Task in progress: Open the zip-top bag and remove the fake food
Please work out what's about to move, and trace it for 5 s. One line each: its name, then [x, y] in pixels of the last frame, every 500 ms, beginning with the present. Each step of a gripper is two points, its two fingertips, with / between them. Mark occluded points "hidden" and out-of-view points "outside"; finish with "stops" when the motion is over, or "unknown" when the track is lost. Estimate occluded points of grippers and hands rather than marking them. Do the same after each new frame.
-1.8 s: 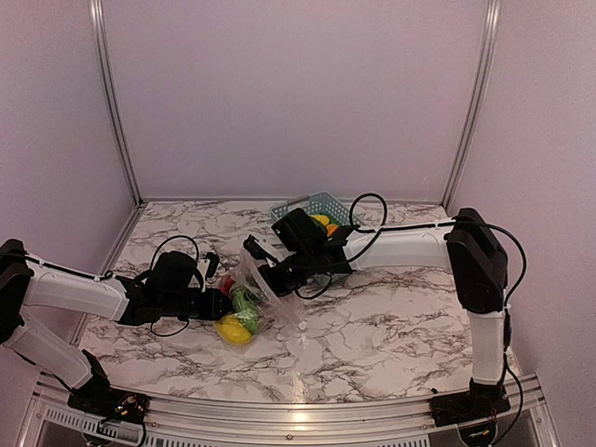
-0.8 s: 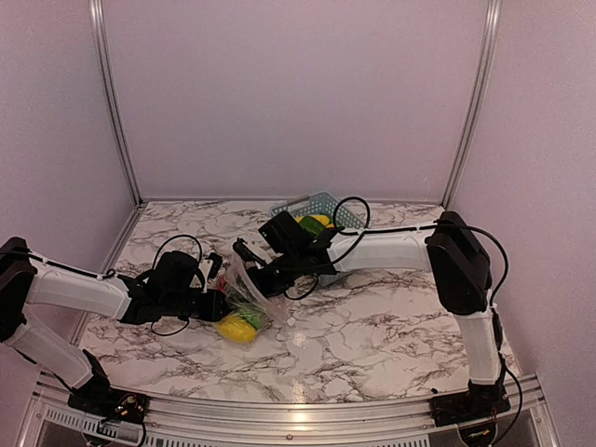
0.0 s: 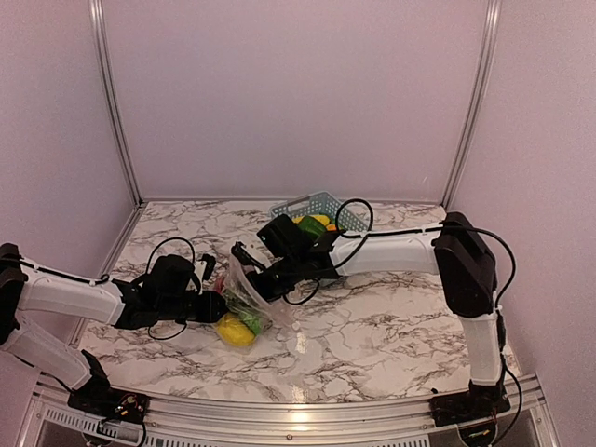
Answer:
clear zip-top bag: [252, 302] [255, 301] [258, 299] [262, 299] [263, 298] [263, 299] [263, 297] stops
green toy bitter gourd: [244, 310] [251, 303] [260, 295] [268, 289] [279, 289] [289, 289] [304, 291] [339, 278] [340, 237] [341, 223] [343, 224]
robot's right gripper: [234, 304]/[244, 301] [241, 297]/[252, 294] [246, 291]/[257, 288] [253, 286]/[264, 282] [261, 280]/[272, 276] [273, 282]/[284, 276] [290, 288]/[301, 281] [326, 272]/[338, 267] [331, 229]/[343, 226] [332, 215]/[343, 214] [334, 210]/[345, 205]

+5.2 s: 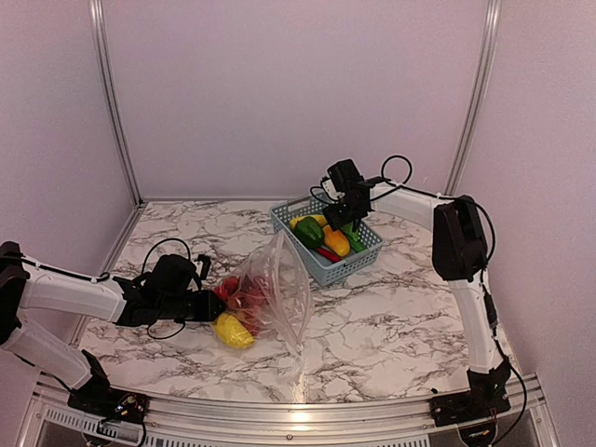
clear zip-top bag: [267, 295] [267, 295] [268, 295] [270, 295] [272, 297] [270, 299] [265, 302] [259, 302] [256, 299] stops
robot's left gripper: [218, 306]/[225, 306] [218, 306]/[225, 305] [218, 305]/[225, 305] [219, 304]/[225, 304] [219, 303]/[226, 302] [219, 303]/[226, 302] [222, 289]/[228, 288] [233, 253]/[240, 253] [246, 263]/[252, 263] stops
robot's right gripper: [333, 221]/[351, 211] [337, 190]/[355, 184] [333, 218]/[343, 215] [321, 237]/[325, 235] [296, 272]/[298, 271] [277, 276]/[278, 275] [268, 280]/[270, 280] [262, 279]/[266, 278] [252, 276]/[259, 275] [248, 275]/[255, 273] [253, 274]/[253, 274]

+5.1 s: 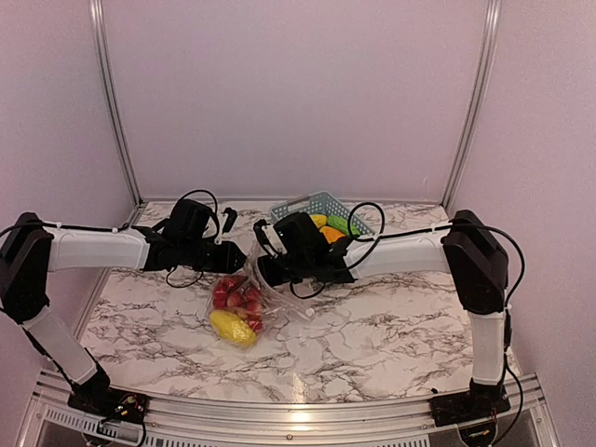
robot's left gripper: [242, 261]/[248, 261] [218, 272]/[228, 272] [216, 272]/[228, 275] [221, 275]/[233, 280] [223, 278]/[233, 282] [227, 280]/[228, 280] [227, 279]/[227, 280] [227, 280]/[227, 280] [222, 277]/[222, 277] stops
robot's right gripper: [253, 274]/[253, 274] [250, 273]/[250, 273] [243, 276]/[244, 275] [240, 275]/[242, 274] [239, 275]/[241, 275] [236, 275]/[240, 274] [234, 274]/[241, 270] [234, 273]/[241, 271] [235, 272]/[235, 272] [244, 276]/[244, 276] [248, 277]/[253, 275]

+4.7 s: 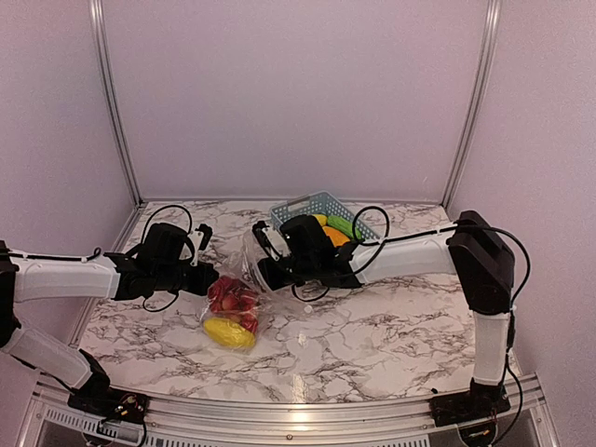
clear zip-top bag: [250, 294] [251, 293] [251, 293] [249, 293] [250, 286] [248, 279] [241, 280] [240, 274] [240, 265] stops
red toy fruit bunch: [234, 302] [235, 302] [236, 302] [236, 302] [238, 297] [243, 289] [238, 291] [238, 280] [236, 266] [235, 254] [242, 237]
yellow toy fruit: [228, 332] [228, 332] [229, 332] [230, 332] [231, 328] [231, 323] [218, 322] [219, 322] [219, 318] [216, 315] [217, 313]
robot's left gripper: [217, 275]/[217, 275] [221, 276]/[221, 276] [221, 275]/[222, 275] [221, 275]/[222, 275] [218, 272]/[219, 272] [213, 267]/[213, 267] [211, 263]/[212, 263] [209, 264]/[209, 264] [206, 261]/[206, 261] stops
robot's right gripper: [250, 277]/[250, 277] [244, 272]/[254, 270] [241, 268]/[251, 266] [240, 267]/[249, 266] [243, 261]/[244, 261] [248, 250]/[249, 250] [235, 261]/[236, 261] [235, 247]/[236, 247] [241, 235]/[242, 235] [228, 225]/[229, 224] [248, 197]/[249, 197]

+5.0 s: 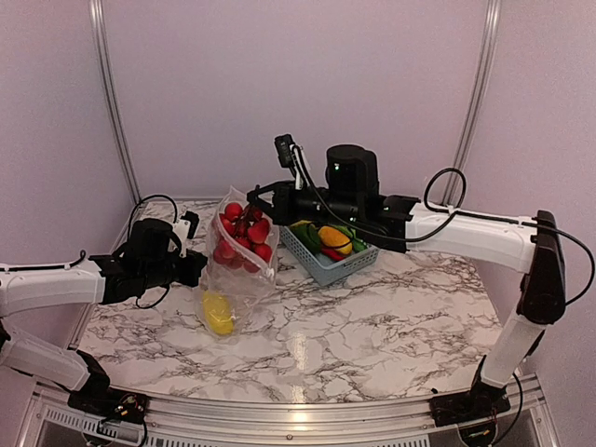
clear zip-top bag: [237, 263] [232, 264] [236, 271] [239, 270] [244, 268] [250, 267] [252, 265] [253, 264] [255, 264] [258, 265] [264, 271]
red toy fruit bunch: [242, 237] [231, 240] [243, 211] [262, 200] [291, 191] [323, 201] [332, 232] [333, 242] stops
robot's left gripper: [205, 260]/[206, 260] [209, 258]/[210, 258] [208, 264]/[208, 264] [208, 265]/[208, 265] [207, 265]/[208, 265] [206, 262]/[207, 262] [204, 257]/[205, 257] [205, 256]/[206, 256] [207, 256]/[208, 256] [210, 255]/[211, 255] [221, 253]/[222, 253]
robot's right gripper: [248, 197]/[249, 197] [237, 202]/[238, 202] [257, 163]/[258, 163] [275, 160]/[275, 160] [297, 142]/[298, 142] [339, 158]/[340, 158] [333, 203]/[334, 203] [329, 203]/[345, 203] [328, 180]/[335, 180] [299, 226]/[299, 226] [283, 257]/[283, 257]

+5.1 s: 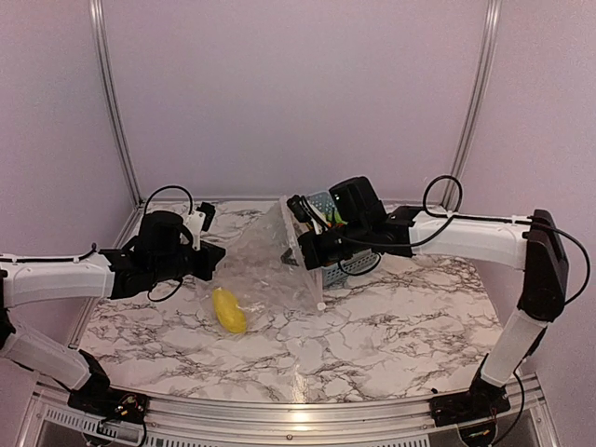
clear zip-top bag: [265, 272] [263, 283] [262, 284] [261, 285] [254, 291] [252, 291] [250, 292] [245, 293] stops
yellow toy fruit: [229, 310] [225, 313] [225, 313] [224, 314] [214, 316] [211, 315] [215, 313] [219, 311] stops
robot's left gripper: [224, 252]/[224, 252] [212, 242]/[227, 244] [201, 283]/[205, 283] [212, 303]/[213, 303] [211, 301]/[212, 301] [201, 299]/[201, 298] [201, 306]/[201, 306] [205, 313]/[206, 313] [207, 312]/[208, 312] [206, 304]/[207, 304] [208, 301]/[208, 301]
robot's right gripper: [282, 260]/[282, 260] [281, 266]/[281, 266] [280, 270]/[280, 270] [280, 272]/[280, 272] [275, 285]/[275, 285] [275, 284]/[275, 284] [274, 287]/[274, 287] [261, 296]/[263, 295] [251, 300]/[256, 300] stops

